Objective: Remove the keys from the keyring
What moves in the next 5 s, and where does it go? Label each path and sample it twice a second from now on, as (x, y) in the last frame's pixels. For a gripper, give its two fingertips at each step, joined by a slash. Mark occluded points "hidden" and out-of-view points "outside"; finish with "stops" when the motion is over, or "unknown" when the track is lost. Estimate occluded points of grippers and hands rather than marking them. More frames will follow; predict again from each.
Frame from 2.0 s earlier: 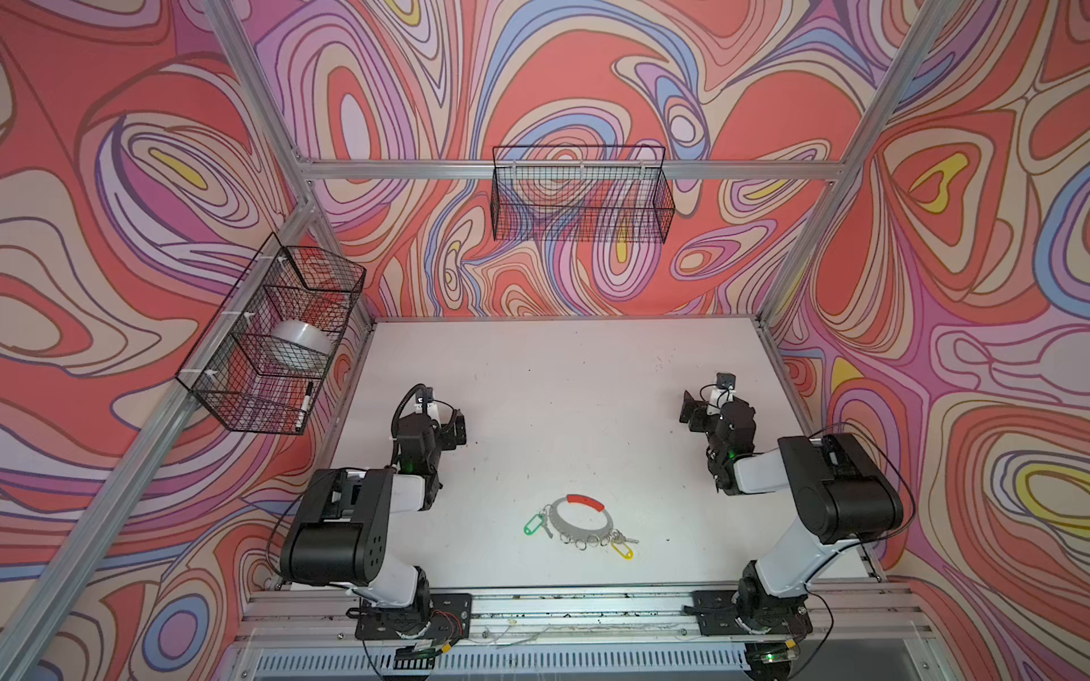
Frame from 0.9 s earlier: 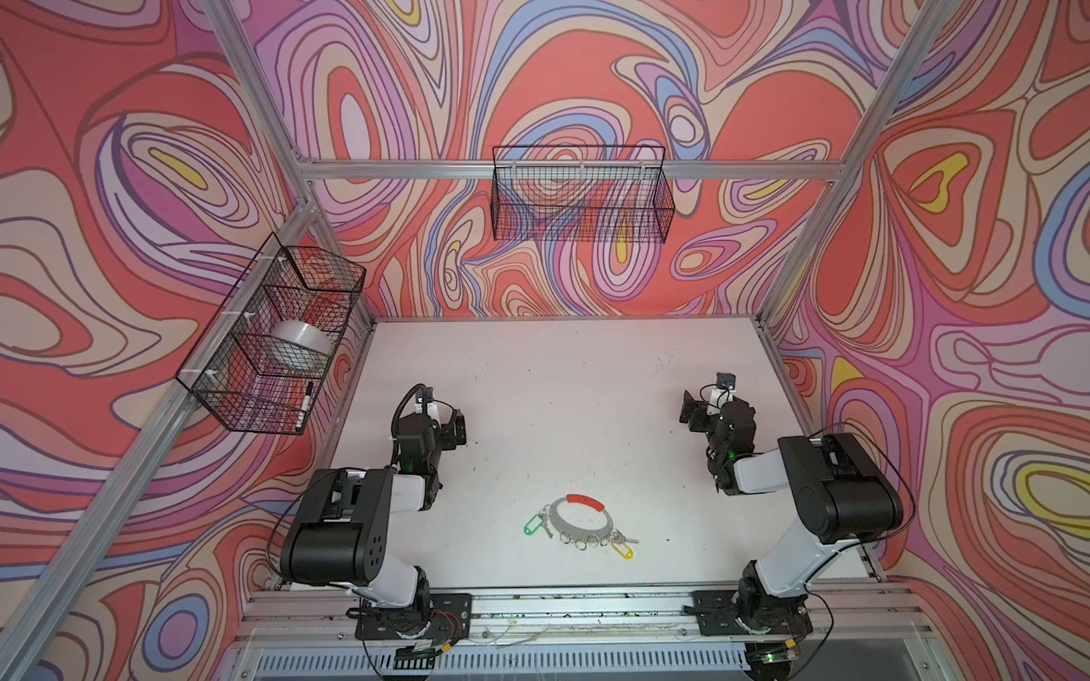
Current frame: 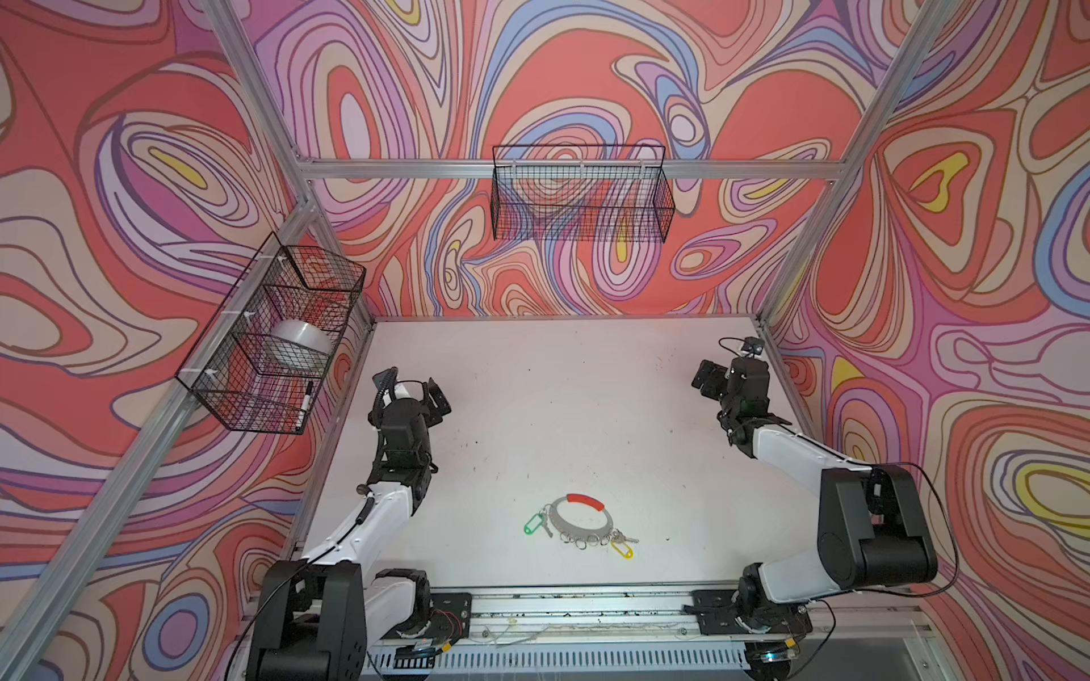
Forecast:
robot's left gripper: (387, 399)/(429, 381) (405, 413)/(428, 380) (484, 433)/(506, 415) (514, 487)/(539, 482) (524, 491)/(546, 489) (531, 499)/(550, 497) stops
robot's right gripper: (703, 364)/(741, 377) (706, 373)/(732, 394) (648, 450)/(673, 458) (621, 498)/(641, 497) (617, 525)/(629, 523) (613, 535)/(620, 533) (607, 534)/(616, 530) (607, 537)/(614, 534) (610, 537)/(610, 537) (594, 537)/(611, 529) (583, 547)/(597, 538)

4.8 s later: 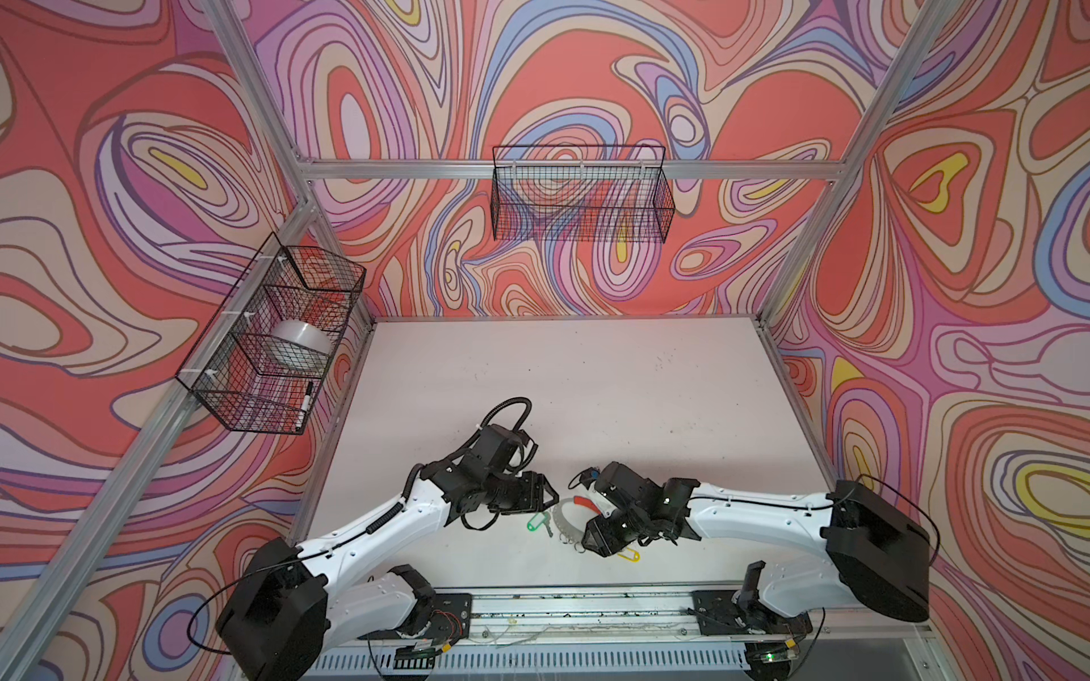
robot's right gripper: (584, 545)/(598, 536) (585, 549)/(596, 543) (591, 546)/(591, 546) (588, 524)/(588, 524) (582, 543)/(592, 537) (590, 555)/(601, 548) (587, 556)/(592, 552) (583, 550)/(588, 546) (582, 542)/(587, 539) (582, 535)/(582, 535) (579, 505)/(579, 505)

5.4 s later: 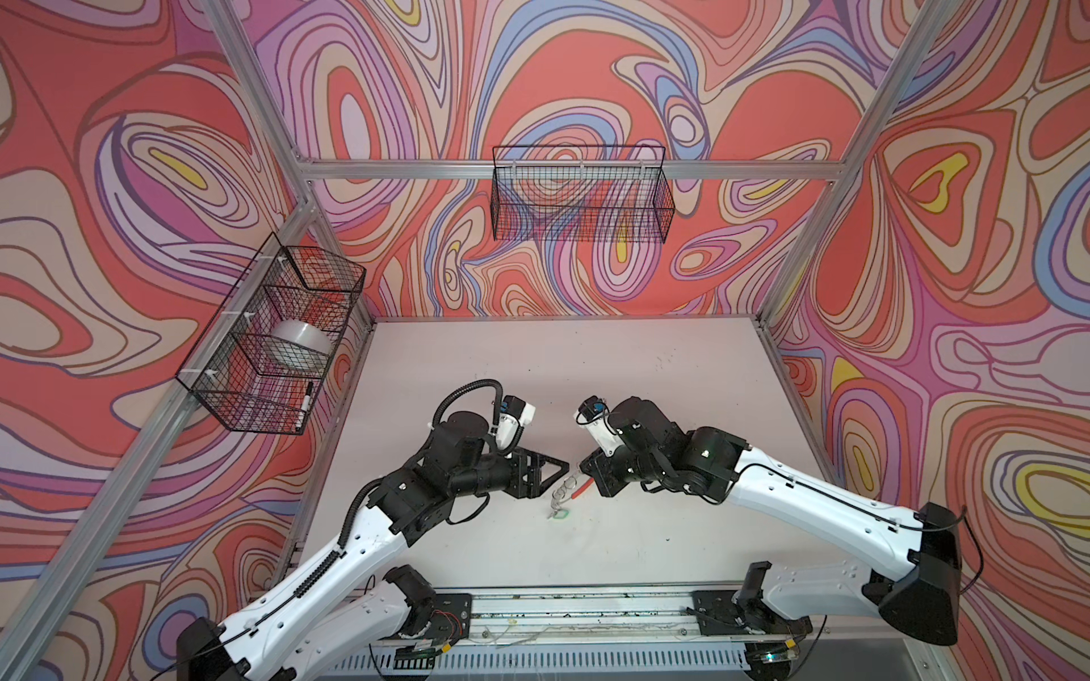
large metal keyring with red grip: (576, 482) (575, 468) (575, 460) (577, 463) (575, 468) (571, 473) (564, 482) (559, 452) (556, 422) (557, 411) (560, 410)
key with green tag: (559, 512) hidden hidden hidden (564, 498) (561, 517) (560, 543) (562, 504) (568, 467) (577, 458) (580, 459)
key with yellow tag: hidden hidden hidden hidden hidden hidden (579, 461) (561, 432) (550, 404) (555, 394) (555, 393)
robot's left gripper: (546, 460)/(567, 467) (554, 454)/(578, 473) (555, 445)/(576, 461) (574, 458)/(579, 462) (576, 459)/(577, 460) (567, 471)/(568, 472) (558, 483)/(560, 484) (557, 456)/(558, 456) (550, 420)/(551, 419) (551, 408)/(552, 407) (554, 409)/(554, 409)
robot's right gripper: (582, 467)/(582, 467) (585, 444)/(585, 444) (578, 447)/(578, 447) (574, 442)/(574, 442) (574, 438)/(578, 435) (577, 432)/(607, 414) (595, 446)/(622, 435) (595, 460)/(614, 446) (580, 463)/(590, 447) stops

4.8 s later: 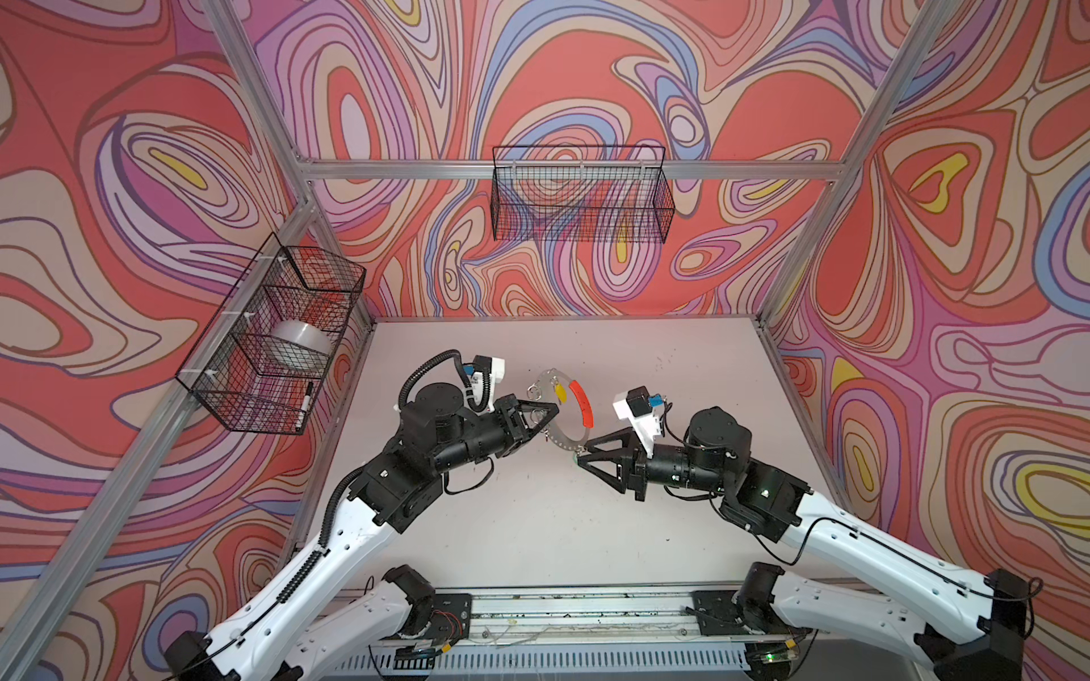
large metal keyring with red grip: (560, 410) (560, 409) (559, 410) (557, 413) (556, 415) (561, 418) (569, 421) (569, 446) (569, 457) (567, 463) (565, 468)
key with yellow tag: (559, 393) (550, 393) hidden hidden hidden hidden hidden (564, 465) (560, 470) (559, 481) (560, 492)
robot's left gripper: (554, 410)/(555, 409) (553, 408)/(554, 408) (554, 409)/(555, 408) (554, 410)/(554, 409) (550, 414)/(552, 411) (540, 429)/(551, 417) (522, 434)/(537, 430) (528, 434)/(548, 437) (543, 453)/(565, 468) (537, 447)/(559, 466) (556, 466)/(565, 475)
robot's right gripper: (578, 460)/(584, 447) (580, 456)/(582, 451) (578, 456)/(580, 452) (578, 453)/(579, 453) (583, 447)/(583, 447) (582, 438)/(583, 438) (585, 436)/(585, 436) (575, 438)/(576, 438) (575, 443)/(575, 442) stops

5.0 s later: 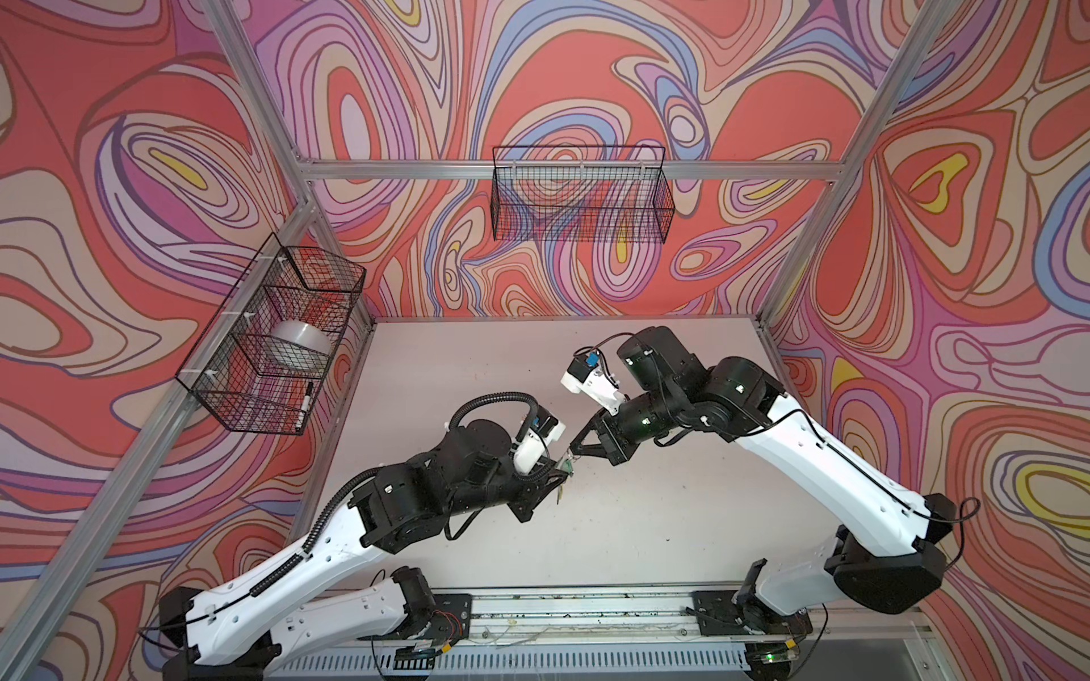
large metal keyring with red grip: (565, 468) (571, 473) (571, 473) (568, 473) (564, 476) (573, 463) (567, 462) (589, 455) (586, 451) (584, 446) (577, 454)
key with green tag: (567, 465) (569, 472) (574, 473) (570, 475) (565, 471) (571, 461) (569, 458) (584, 449) stops
key with yellow tag: (560, 492) (576, 516) (567, 511) (557, 498) (561, 506) (569, 483) (567, 483) (606, 467) (606, 463) (605, 460) (574, 474)
robot's left gripper: (556, 466)/(565, 475) (559, 473)/(559, 474) (558, 475)/(559, 476) (556, 477)/(556, 478) (554, 464)/(565, 481) (542, 446)/(559, 466) (557, 435)/(564, 442) (570, 428)/(574, 435) (576, 431)/(578, 437) (575, 432)/(577, 437) (567, 424)/(571, 431)
robot's right gripper: (573, 449)/(573, 448) (572, 452)/(572, 452) (571, 457)/(571, 457) (566, 455)/(566, 455) (562, 449)/(562, 449) (573, 435)/(573, 435) (575, 430)/(575, 430) stops

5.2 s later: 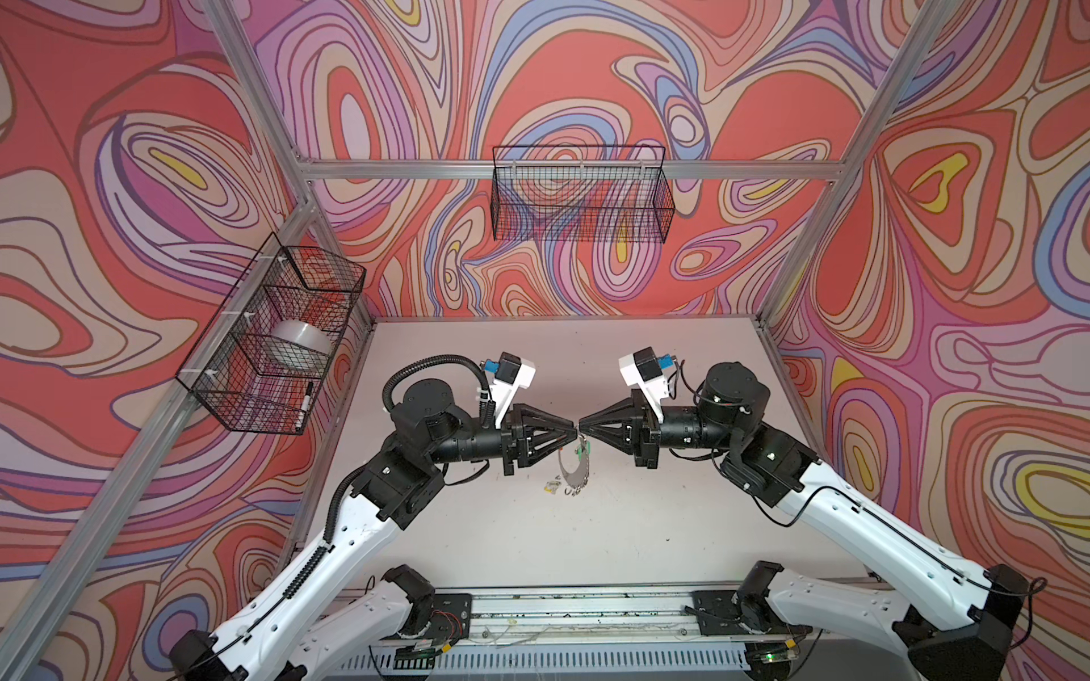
large metal keyring with red grip: (574, 460) (574, 460) (581, 450) (576, 461) (585, 455) (578, 452) (571, 451) (564, 441) (565, 432) (562, 443) (562, 448)
key with green tag: (582, 448) (581, 448) (583, 449) (582, 448) (582, 447) (580, 443) (582, 440) (570, 433) (565, 425) (566, 432) (565, 438)
key with yellow tag: (554, 485) (567, 495) (587, 478) (569, 494) (593, 478) (578, 475) (556, 480) (557, 475) (570, 462) (559, 480) (560, 485)
robot's left gripper: (572, 427)/(574, 435) (572, 430)/(573, 436) (566, 429)/(569, 438) (570, 426)/(573, 433) (572, 427)/(573, 432) (574, 426)/(574, 428) (572, 423)/(572, 423) (560, 411)/(560, 412) (556, 404)/(556, 405) (555, 414)/(555, 415) (542, 418)/(543, 419)
robot's right gripper: (580, 425)/(580, 425) (578, 423)/(578, 423) (585, 423)/(585, 423) (580, 424)/(580, 424) (578, 422)/(578, 422) (576, 419)/(576, 419) (576, 416)/(576, 408) (581, 400)/(581, 386) (567, 411)/(566, 401) (575, 408)/(574, 398) (586, 416)/(586, 405)

